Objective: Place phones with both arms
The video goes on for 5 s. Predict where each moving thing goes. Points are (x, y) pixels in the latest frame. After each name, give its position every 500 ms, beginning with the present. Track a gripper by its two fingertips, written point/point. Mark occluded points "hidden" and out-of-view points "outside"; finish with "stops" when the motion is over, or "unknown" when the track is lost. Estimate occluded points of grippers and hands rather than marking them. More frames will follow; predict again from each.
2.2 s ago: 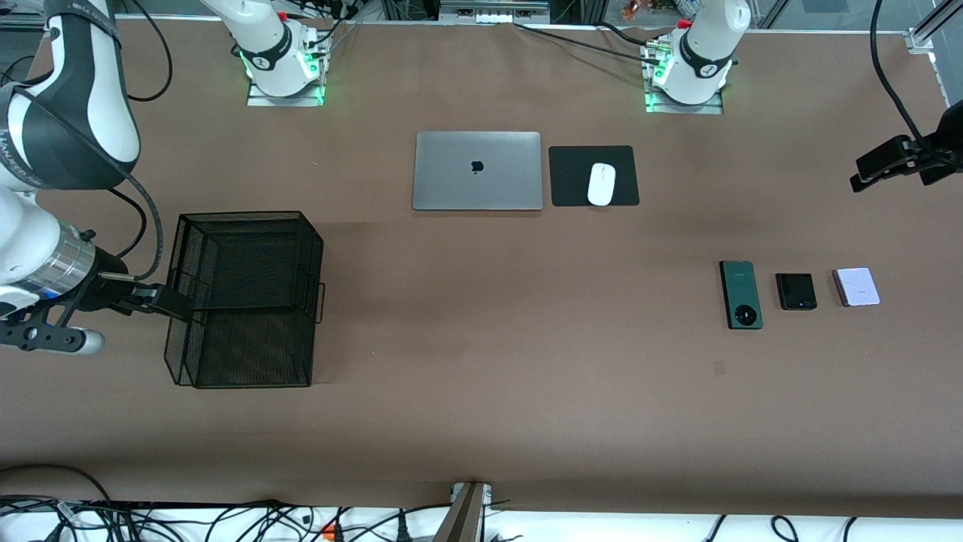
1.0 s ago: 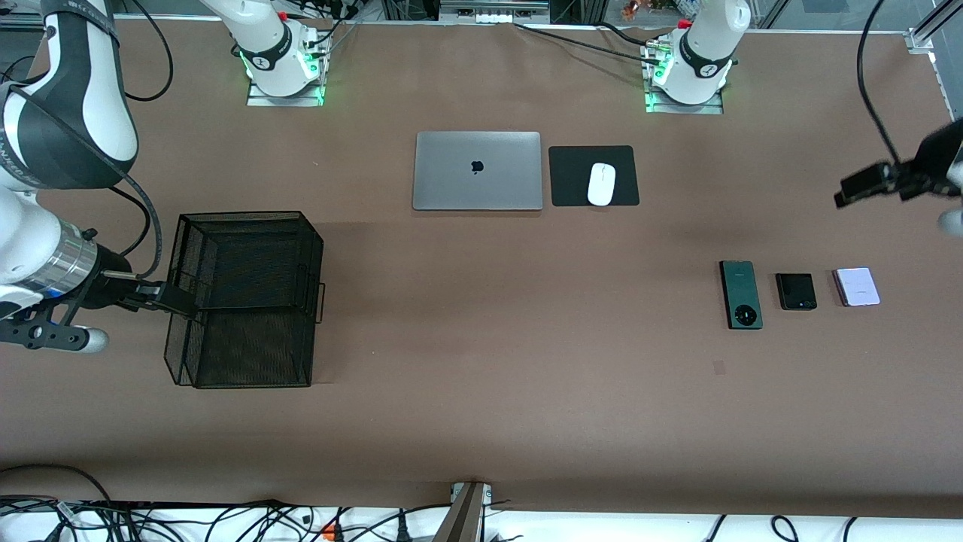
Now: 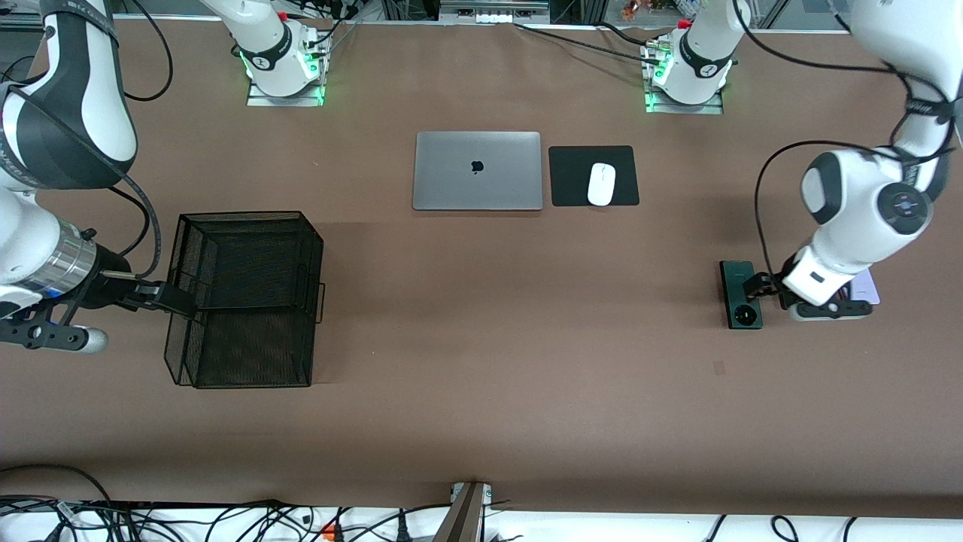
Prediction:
dark green phone: (740, 295) (740, 295) (740, 295) (740, 295) (740, 295) (741, 298) (740, 309) (692, 314) (584, 299) (496, 279) (454, 267)
robot's left gripper: (748, 299)/(791, 297) (732, 293)/(772, 298) (725, 289)/(764, 294) (718, 293)/(756, 294) (719, 294)/(755, 294) (724, 296)/(755, 296) (724, 308)/(755, 307) (686, 318)/(716, 315) (560, 294)/(590, 289) (473, 275)/(505, 269) (437, 263)/(468, 261)

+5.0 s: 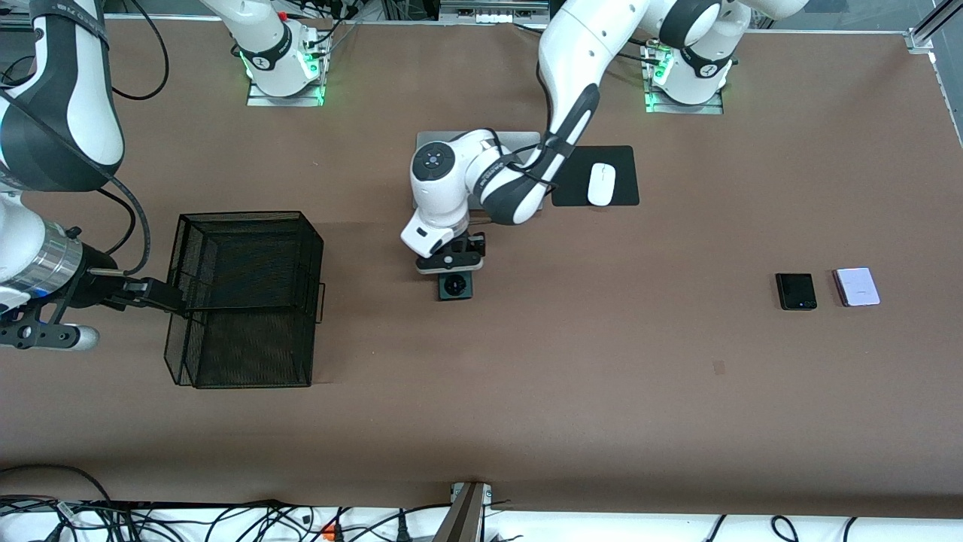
robot's left gripper: (437, 263)/(468, 261) (430, 268)/(462, 267) (433, 287)/(474, 283) (500, 301)/(543, 290) (614, 297)/(660, 290) (723, 293)/(771, 293) (781, 294)/(828, 296) (799, 281)/(843, 282) (784, 280)/(825, 281) (777, 285)/(816, 285) (768, 289)/(806, 290)
robot's right gripper: (128, 306)/(181, 310) (132, 306)/(185, 309) (132, 302)/(184, 306) (152, 294)/(205, 297) (310, 266)/(361, 267) (410, 274)/(454, 273) (427, 277)/(466, 272) (424, 275)/(461, 268) stops

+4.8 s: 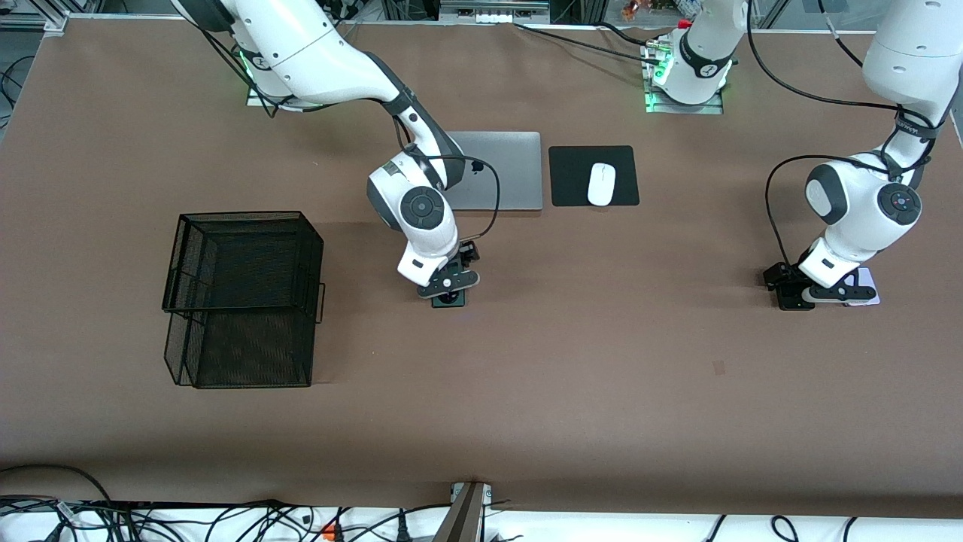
dark green phone: (447, 273) (422, 290) (398, 307) (357, 313) (288, 305) (234, 292) (226, 282) (218, 271) (219, 264) stops
black folded flip phone: (796, 291) (797, 296) (797, 301) (794, 311) (712, 321) (619, 313) (544, 294) (469, 276) (454, 275) stops
robot's left gripper: (770, 288)/(808, 289) (773, 293)/(804, 293) (773, 296)/(804, 297) (777, 309)/(809, 310) (690, 323)/(721, 321) (580, 308)/(611, 302) (487, 285)/(519, 281) (442, 268)/(474, 267) (436, 273)/(470, 273) (453, 291)/(493, 286) (527, 302)/(569, 293)
robot's right gripper: (428, 274)/(464, 264) (429, 275)/(460, 267) (395, 304)/(429, 299) (335, 310)/(373, 309) (252, 308)/(295, 306) (183, 267)/(224, 267) (185, 251)/(223, 252) (192, 261)/(226, 261) (180, 271)/(224, 271) (207, 285)/(255, 285) (349, 276)/(395, 276)

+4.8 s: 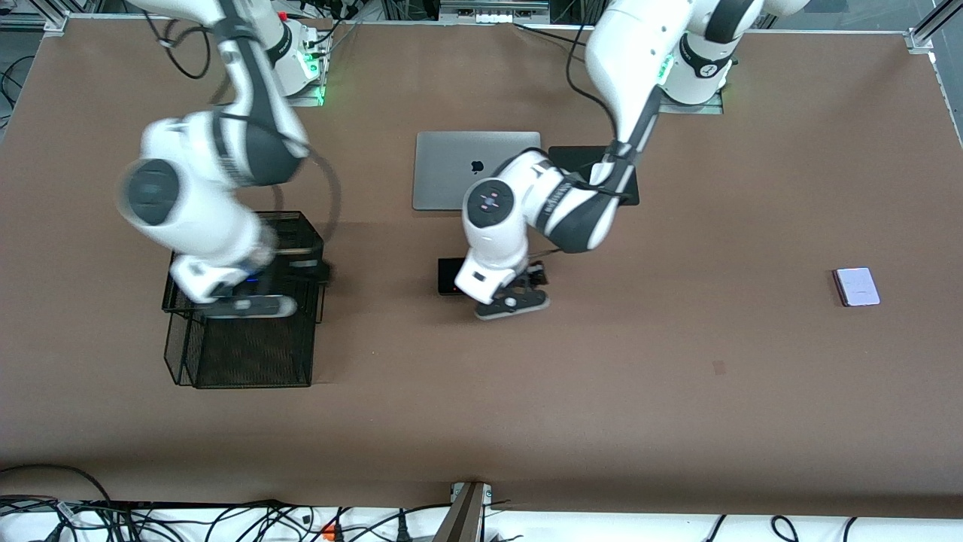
black folded flip phone: (454, 275) (454, 275) (454, 275) (454, 275) (454, 275) (454, 277) (417, 280) (332, 279) (254, 278) (265, 267) (265, 267)
robot's left gripper: (490, 297)/(531, 289) (586, 304)/(630, 297) (699, 308)/(745, 309) (783, 301)/(829, 300) (839, 285)/(883, 282) (841, 281)/(880, 281) (848, 281)/(888, 283) (844, 283)/(883, 285) (844, 284)/(883, 286) (840, 288)/(879, 290) (840, 293)/(878, 294)
robot's right gripper: (281, 283)/(328, 282) (407, 278)/(451, 279) (446, 277)/(485, 274) (437, 285)/(475, 277) (432, 284)/(470, 277) (432, 284)/(466, 278) (416, 296)/(449, 292) (287, 294)/(329, 294) (234, 278)/(273, 277) (246, 271)/(282, 270) (233, 282)/(279, 281)

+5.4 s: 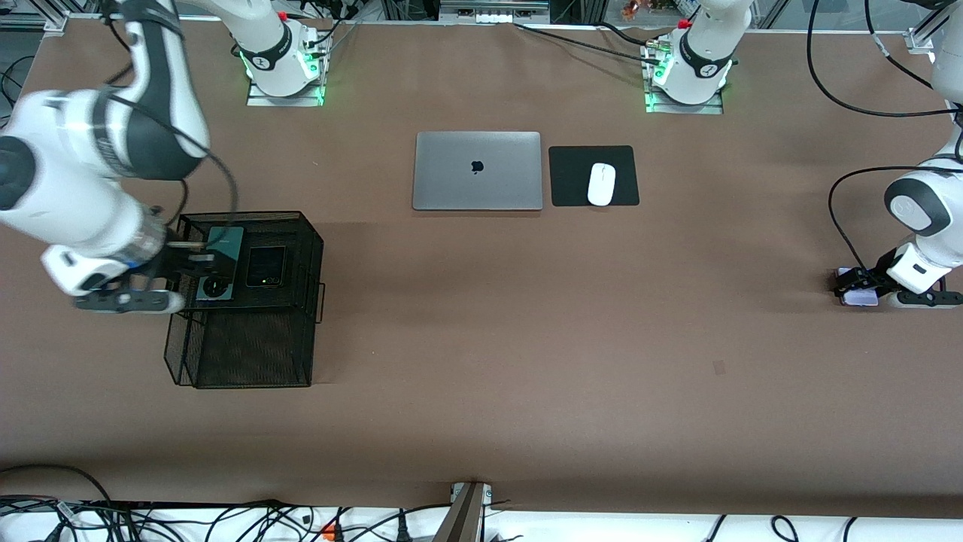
lilac folded flip phone: (856, 286) (858, 293) (797, 315) (686, 324) (583, 310) (524, 296) (465, 282) stops
robot's left gripper: (839, 293)/(876, 294) (841, 300)/(874, 301) (782, 328)/(814, 326) (672, 340)/(703, 330) (546, 311)/(577, 301) (462, 289)/(495, 285) (446, 288)/(479, 287) (445, 303)/(485, 300) (543, 326)/(592, 317) (726, 309)/(784, 303) (848, 247)/(913, 244)
robot's right gripper: (178, 277)/(229, 279) (156, 296)/(206, 302) (162, 295)/(212, 300) (159, 294)/(209, 300) (168, 287)/(215, 294) (153, 277)/(199, 286) (129, 273)/(176, 283) (164, 297)/(213, 302) (249, 297)/(298, 299) (344, 292)/(391, 294) (421, 295)/(463, 293)

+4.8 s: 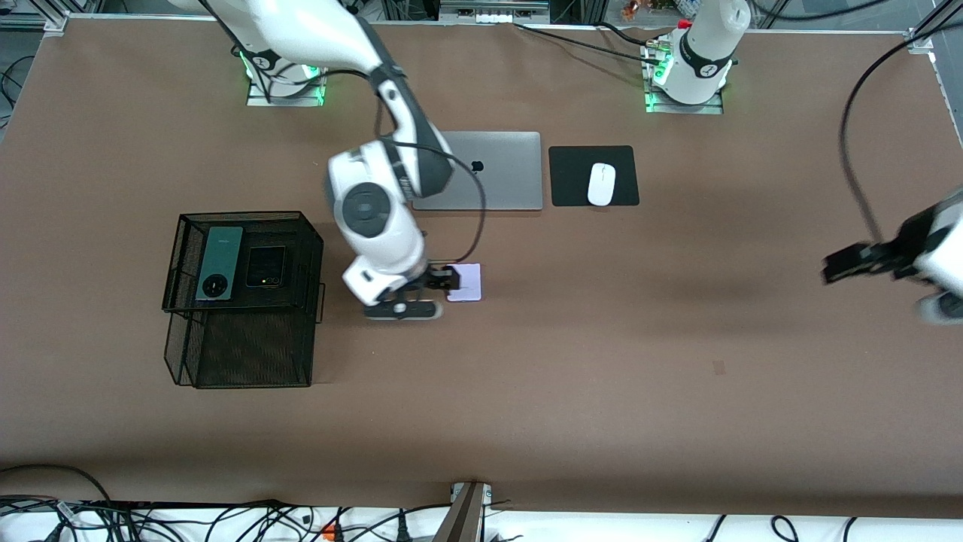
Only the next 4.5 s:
lilac folded flip phone: (463, 282) (463, 282) (463, 282) (463, 282) (463, 282) (463, 282) (422, 298) (363, 320) (238, 345) (242, 350)
robot's left gripper: (827, 275)/(890, 271) (877, 197)/(947, 198) (863, 195)/(932, 195) (848, 196)/(915, 196) (814, 209)/(876, 210) (820, 197)/(882, 198) (821, 198)/(883, 199) (820, 198)/(882, 198) (818, 195)/(880, 195) (810, 190)/(872, 189)
robot's right gripper: (404, 291)/(447, 291) (435, 298)/(475, 294) (446, 290)/(486, 283) (442, 288)/(481, 280) (443, 288)/(481, 280) (443, 289)/(481, 281) (447, 294)/(480, 286) (379, 323)/(418, 321) (201, 352)/(246, 346) (221, 358)/(260, 353)

